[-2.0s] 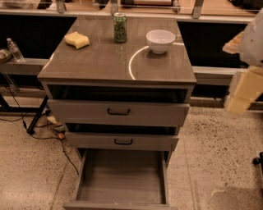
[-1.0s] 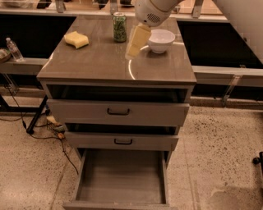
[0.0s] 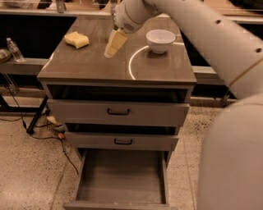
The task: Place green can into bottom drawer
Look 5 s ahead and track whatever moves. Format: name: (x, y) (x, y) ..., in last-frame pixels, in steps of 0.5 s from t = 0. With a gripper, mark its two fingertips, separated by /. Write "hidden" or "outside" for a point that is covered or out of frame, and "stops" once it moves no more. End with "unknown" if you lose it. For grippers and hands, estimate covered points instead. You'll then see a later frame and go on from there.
green can: (120, 27) (120, 27) (120, 27) (119, 28) (116, 28) (114, 28) (108, 28) (103, 27) (99, 25) (120, 32) (123, 41)
robot gripper: (107, 56)/(113, 14) (102, 52)/(110, 17) (103, 47)/(112, 16) (105, 41)/(113, 15) (105, 39)/(112, 18) (106, 36)/(111, 21) (102, 35)/(106, 24) (97, 35)/(101, 26) (95, 34)/(99, 25) (115, 41)/(119, 30) (119, 50)/(123, 37)

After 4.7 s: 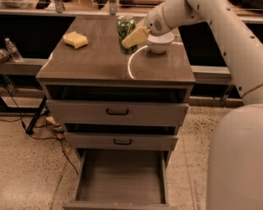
green can: (127, 35) (124, 41) (127, 44) (139, 55) (150, 66) (159, 78) (164, 93) (176, 122) (179, 136) (176, 145) (171, 160)
robot gripper: (122, 44)/(126, 32) (120, 51)/(124, 38) (123, 53)/(127, 40) (134, 66)/(139, 50) (144, 79)/(150, 60) (153, 92)/(160, 71) (160, 107)/(164, 85) (175, 135)/(177, 114) (178, 148)/(179, 127) (175, 157)/(175, 136) (171, 171)/(170, 151)

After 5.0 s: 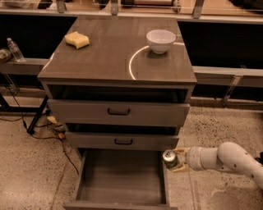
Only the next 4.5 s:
green can: (171, 160) (164, 169) (161, 175) (153, 179) (146, 179) (140, 178) (133, 177) stops
robot gripper: (171, 171)/(170, 151) (164, 179)/(165, 161) (159, 184)/(162, 167) (151, 187)/(154, 171) (144, 188)/(147, 172) (137, 187)/(141, 171) (131, 186)/(135, 171) (132, 186)/(138, 168) (140, 191)/(147, 163) (145, 194)/(154, 160)

